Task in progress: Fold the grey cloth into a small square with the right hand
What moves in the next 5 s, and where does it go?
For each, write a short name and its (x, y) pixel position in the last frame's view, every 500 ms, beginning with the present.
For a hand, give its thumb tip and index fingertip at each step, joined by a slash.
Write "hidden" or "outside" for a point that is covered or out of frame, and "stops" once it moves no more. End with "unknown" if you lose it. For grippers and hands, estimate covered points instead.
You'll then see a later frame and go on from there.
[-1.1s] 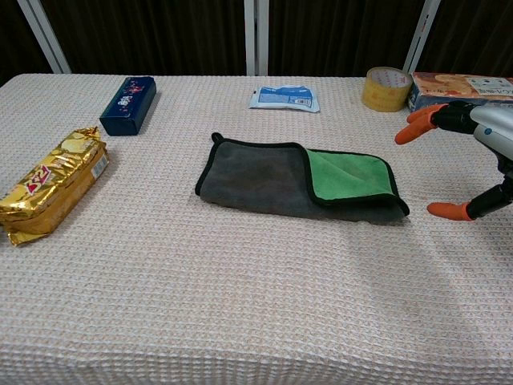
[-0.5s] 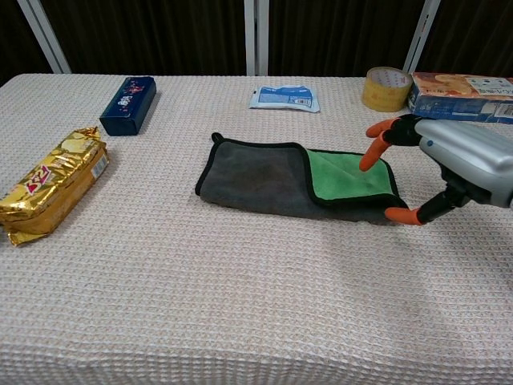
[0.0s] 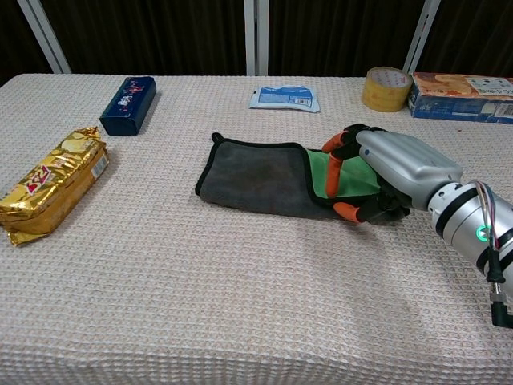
grey and green cloth: (301, 181) (302, 181) (304, 180) (304, 180) (304, 180) (304, 180) (304, 179) (318, 176) (328, 174) (309, 174) (292, 174)
right robot hand: (334, 206)/(331, 195) (354, 168)/(353, 161) (402, 175)/(395, 124) (419, 176)/(390, 132) (410, 196)/(377, 163) (398, 201)/(371, 172) (390, 188)/(374, 173) (406, 174)/(395, 163) (384, 144)/(369, 133) (326, 143)/(298, 124) (279, 163)/(230, 128)

